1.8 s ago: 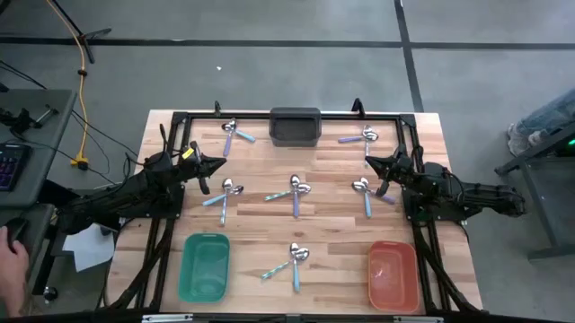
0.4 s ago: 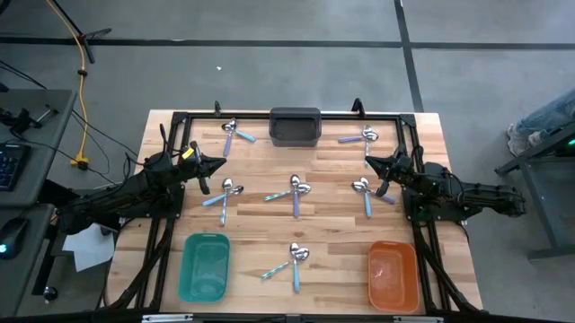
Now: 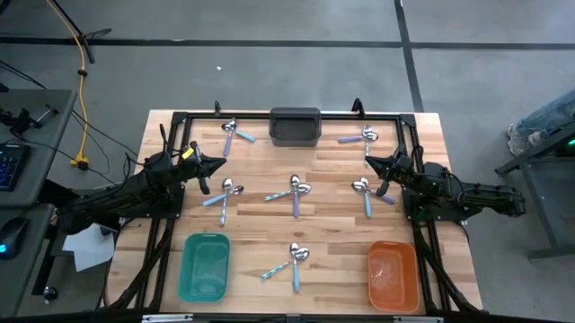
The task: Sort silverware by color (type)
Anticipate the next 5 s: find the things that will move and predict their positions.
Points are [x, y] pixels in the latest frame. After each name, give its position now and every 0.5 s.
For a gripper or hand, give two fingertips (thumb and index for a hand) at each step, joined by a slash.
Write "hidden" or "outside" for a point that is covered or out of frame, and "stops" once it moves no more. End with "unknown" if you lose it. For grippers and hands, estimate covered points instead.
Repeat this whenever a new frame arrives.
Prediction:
spoon with green patterned handle: [289, 192] [289, 192] [289, 192] [289, 192] [289, 192] [289, 192] [289, 192] [290, 194] [290, 196] [278, 199] [255, 218]
robot's left gripper: [226, 160]/[226, 160] [225, 157]/[225, 157] [220, 149]/[220, 149] [234, 160]/[234, 160] [261, 173]/[261, 173] [277, 184]/[277, 189] [283, 190]/[284, 195] [284, 194]/[285, 198] [282, 198]/[282, 199] [274, 194]/[274, 195] [243, 223]/[243, 224]

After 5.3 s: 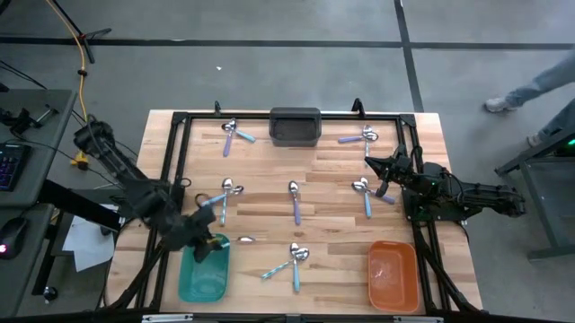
spoon with green patterned handle: [234, 241] [226, 246] [217, 250] [210, 255] [215, 260] [219, 265] stops
robot's left gripper: [221, 247]/[221, 248] [212, 263]/[212, 263] [205, 267]/[205, 268] [201, 259]/[201, 260] [201, 258]/[203, 259] [201, 256]/[204, 259] [226, 234]/[226, 234] [251, 219]/[251, 219] [263, 204]/[263, 204] [268, 191]/[268, 191] [283, 189]/[283, 189]

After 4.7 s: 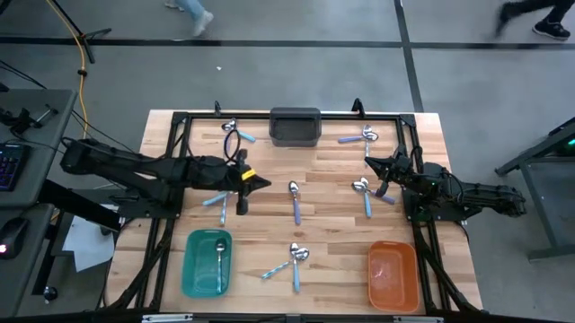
robot's left gripper: [272, 183]/[272, 183] [293, 191]/[293, 191] [302, 192]/[302, 192] [292, 194]/[292, 194] [292, 193]/[292, 193] [291, 194]/[291, 194] [291, 194]/[291, 194] [290, 196]/[290, 196] [289, 195]/[289, 195] [289, 184]/[289, 184] [287, 185]/[287, 185]
robot's right gripper: [365, 159]/[365, 159] [365, 159]/[365, 159] [365, 159]/[365, 159] [365, 159]/[365, 159] [364, 161]/[364, 161] [362, 164]/[362, 163] [359, 172]/[361, 167] [370, 184]/[373, 180] [374, 193]/[376, 188] stops

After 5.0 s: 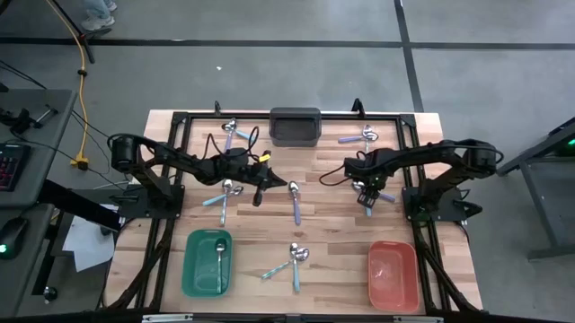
spoon with purple handle: [373, 192] [373, 192] [372, 189] [370, 192] [375, 218] [384, 256] [389, 279] stops
robot's left gripper: [287, 185]/[287, 185] [276, 186]/[276, 186] [276, 191]/[276, 191] [276, 192]/[276, 192] [276, 192]/[276, 192] [276, 193]/[276, 193] [275, 195]/[275, 195] [275, 203]/[275, 203] stops
robot's right gripper: [371, 194]/[374, 188] [371, 193]/[373, 189] [371, 188]/[371, 187] [367, 189]/[367, 188] [370, 222]/[370, 221] [382, 261]/[382, 261] [389, 284]/[390, 283] [389, 280]/[389, 280] [387, 271]/[387, 270] [382, 271]/[385, 268] [382, 262]/[383, 261]

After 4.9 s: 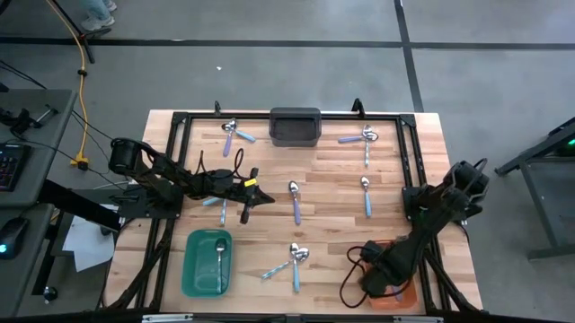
robot's left gripper: [275, 202]/[275, 202] [275, 202]/[275, 202] [274, 204]/[274, 204] [275, 196]/[275, 196] [277, 175]/[277, 175] [272, 165]/[272, 165] [271, 162]/[271, 162] [274, 187]/[274, 187] [232, 204]/[232, 204] [222, 195]/[223, 202] [219, 195]/[221, 202]
robot's right gripper: [387, 269]/[389, 266] [336, 237]/[336, 237] [294, 200]/[294, 200] [285, 171]/[285, 171] [288, 155]/[288, 155] [291, 151]/[291, 151] [293, 154]/[295, 149] [293, 157]/[293, 157] [297, 169]/[297, 169] stops

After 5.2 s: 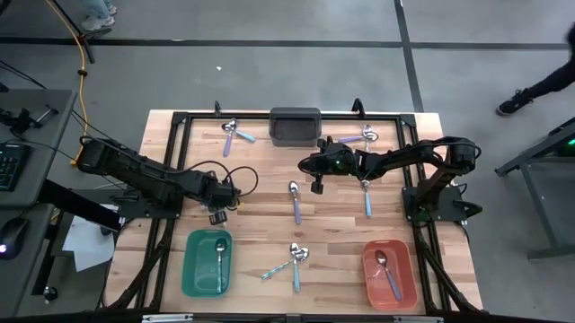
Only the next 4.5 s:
spoon with blue handle: [224, 196] [233, 182] [242, 168] [252, 154] [285, 133] [290, 133] stops
hand on the right: outside outside outside [561, 174]/[557, 183] [548, 276]/[543, 282] outside outside outside outside outside
robot's left gripper: [219, 199]/[220, 202] [222, 197]/[222, 198] [253, 187]/[253, 188] [269, 152]/[270, 153] [292, 131]/[292, 131] [293, 129]/[293, 130] [291, 131]/[292, 132] [290, 128]/[291, 133] [294, 121]/[294, 122] [308, 132]/[308, 132]
robot's right gripper: [298, 166]/[298, 166] [298, 166]/[298, 166] [298, 166]/[298, 166] [297, 164]/[297, 164] [305, 171]/[305, 171] [314, 170]/[314, 170] stops

